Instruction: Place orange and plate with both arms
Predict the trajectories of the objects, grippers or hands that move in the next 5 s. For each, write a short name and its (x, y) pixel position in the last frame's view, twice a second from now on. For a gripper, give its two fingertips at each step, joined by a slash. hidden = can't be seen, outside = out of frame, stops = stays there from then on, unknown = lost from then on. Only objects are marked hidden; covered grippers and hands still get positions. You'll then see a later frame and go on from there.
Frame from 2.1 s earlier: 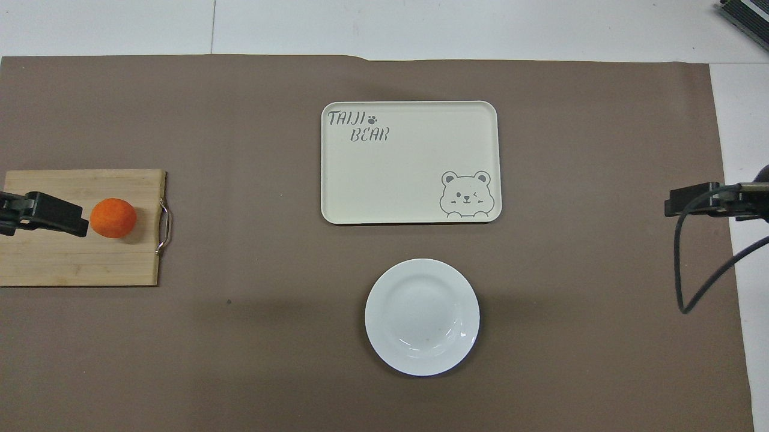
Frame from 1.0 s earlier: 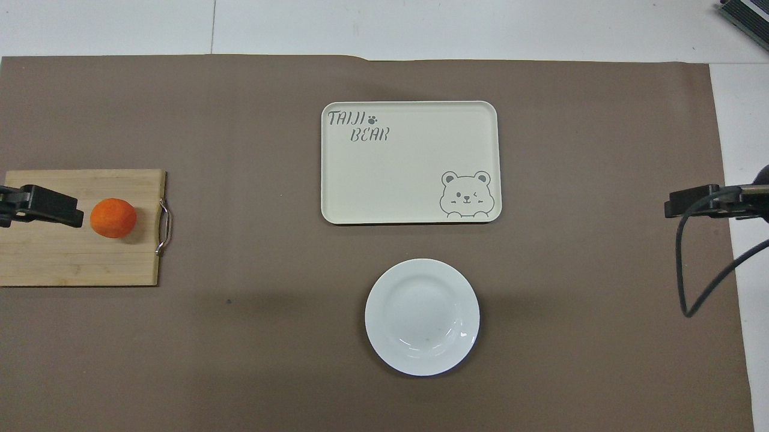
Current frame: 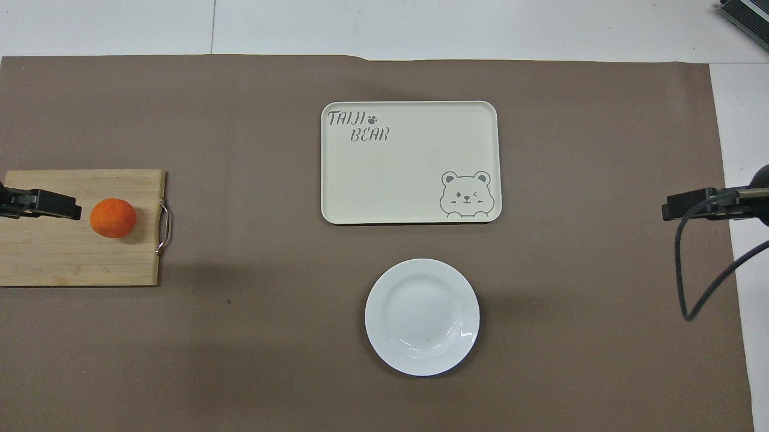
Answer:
orange: (113, 217) (113, 217) (113, 217) (113, 217) (113, 217) (108, 216) (97, 204) (75, 190) (111, 189) (194, 202) (292, 225)
robot's left gripper: (72, 211)/(14, 211) (89, 207)/(38, 206) (104, 209)/(58, 210) (121, 217)/(79, 221) (128, 218)/(86, 223) (127, 219)/(94, 223) (117, 207)/(83, 210) (89, 193)/(51, 197) (121, 192)/(75, 196) (223, 207)/(178, 210) (313, 228)/(272, 233)

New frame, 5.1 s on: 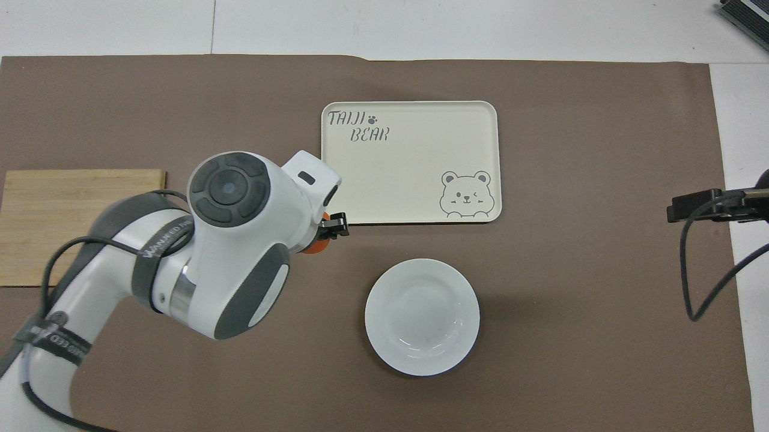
orange: (309, 229) hidden hidden hidden (424, 295) (429, 293) stops
robot's left gripper: (329, 230)/(289, 237) (390, 253)/(353, 260) (421, 288)/(385, 294) (441, 298)/(399, 306) (405, 252)/(361, 268) (333, 215)/(285, 226) (239, 194)/(189, 198) (157, 186)/(105, 188) (99, 197)/(40, 196) (75, 220)/(9, 218) (55, 236)/outside
robot's right gripper: (740, 214)/(674, 214) (740, 214)/(674, 214) (740, 214)/(674, 214) (740, 214)/(674, 214) (740, 214)/(674, 214) (740, 214)/(674, 214) (740, 214)/(674, 214) (707, 214)/(644, 216) (606, 245)/(567, 247) (544, 262)/(518, 269) (502, 280)/(481, 288)

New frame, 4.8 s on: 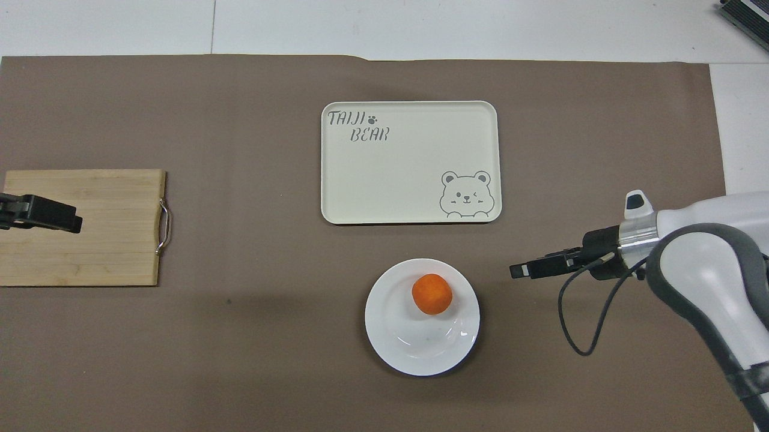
orange: (431, 294) (431, 294) (431, 294) (431, 294) (429, 293) (400, 303) (407, 280) (401, 242) (398, 167) (393, 136) (390, 142)
white plate: (422, 317) (422, 317) (422, 317) (421, 316) (421, 316) (418, 309) (415, 266) (412, 231) (416, 175) (413, 152) (410, 156)
robot's right gripper: (514, 274)/(491, 282) (485, 292)/(466, 298) (473, 305)/(455, 310) (463, 307)/(459, 308) (462, 306)/(461, 307) (458, 295)/(457, 295) (459, 260)/(458, 260) (457, 213)/(456, 212) (464, 163)/(464, 162) (455, 154)/(454, 153) (452, 157)/(451, 156)

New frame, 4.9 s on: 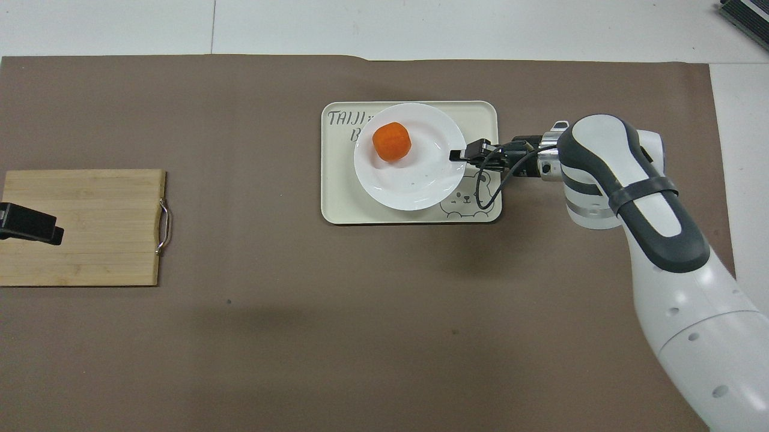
robot's right gripper: (452, 156)/(451, 156) (451, 158)/(450, 157) (454, 161)/(443, 155) (486, 158)/(460, 153) (539, 136)/(504, 141) (596, 135)/(552, 142) (672, 153)/(620, 155) (707, 180)/(650, 183) (731, 219)/(673, 221) (758, 217)/(699, 221) outside/(710, 202)

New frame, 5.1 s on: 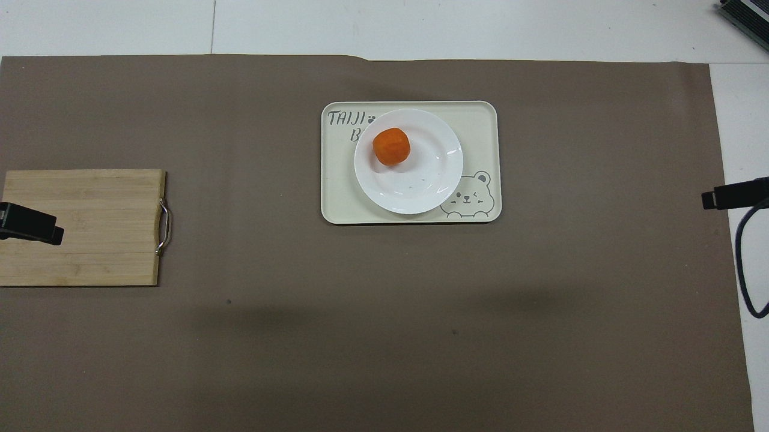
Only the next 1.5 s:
robot's right gripper: outside/(710, 200) (752, 189)/(686, 201) stops

